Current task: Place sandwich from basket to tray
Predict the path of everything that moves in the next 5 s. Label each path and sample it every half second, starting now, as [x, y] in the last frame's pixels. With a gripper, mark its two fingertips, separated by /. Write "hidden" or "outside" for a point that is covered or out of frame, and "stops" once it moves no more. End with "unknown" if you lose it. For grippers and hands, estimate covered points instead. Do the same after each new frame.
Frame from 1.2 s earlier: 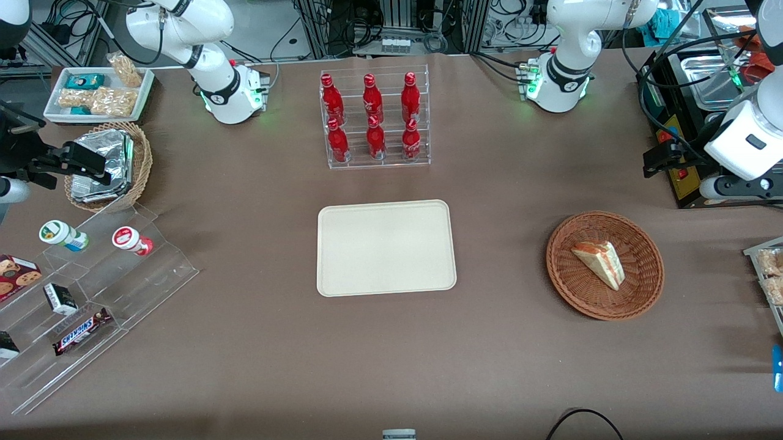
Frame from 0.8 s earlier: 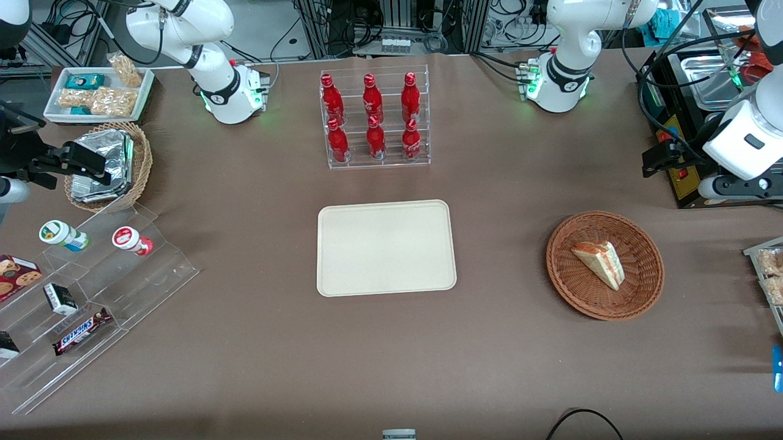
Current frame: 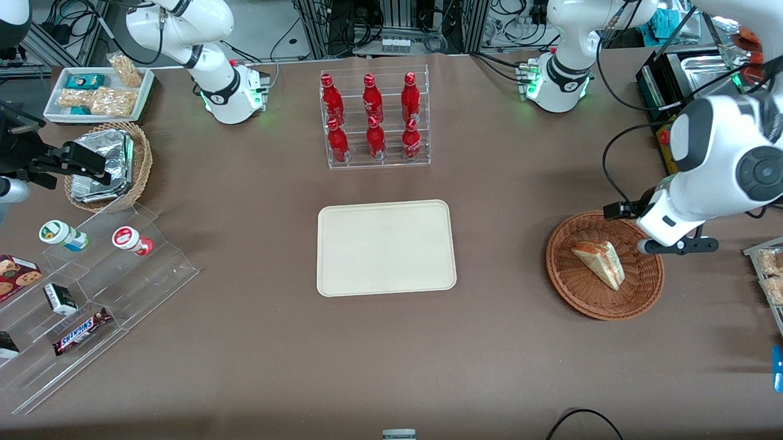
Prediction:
triangular sandwich: [601, 263] [601, 263] [601, 263] [611, 257] [571, 248] [492, 247] [417, 250] [382, 246] stops
gripper: [610, 217]/[650, 215] [609, 254]/[638, 234] [594, 268]/[610, 243] [597, 253]/[605, 241] [592, 237]/[597, 232] [487, 224]/[492, 223] [406, 236]/[411, 236] [378, 230]/[383, 229] [378, 228]/[385, 227] [364, 230]/[393, 225] [403, 227]/[439, 218]

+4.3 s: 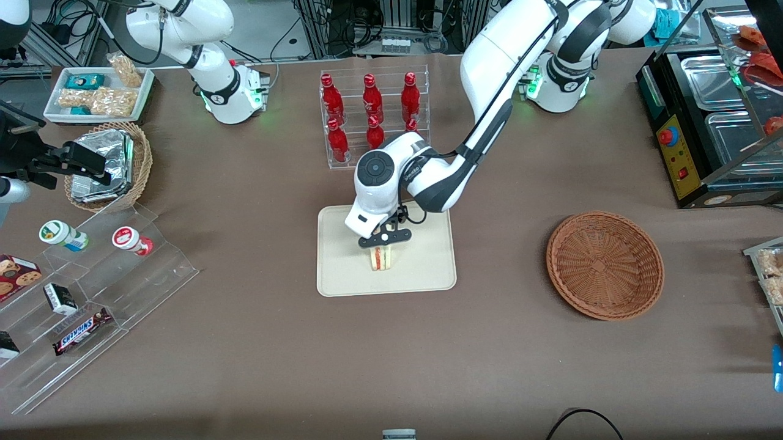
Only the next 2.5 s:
gripper: [370, 230]/[391, 226] [375, 227]/[409, 219] [457, 230]/[495, 220] [541, 203]/[583, 200] [617, 176]/[665, 177] [672, 165]/[724, 162]

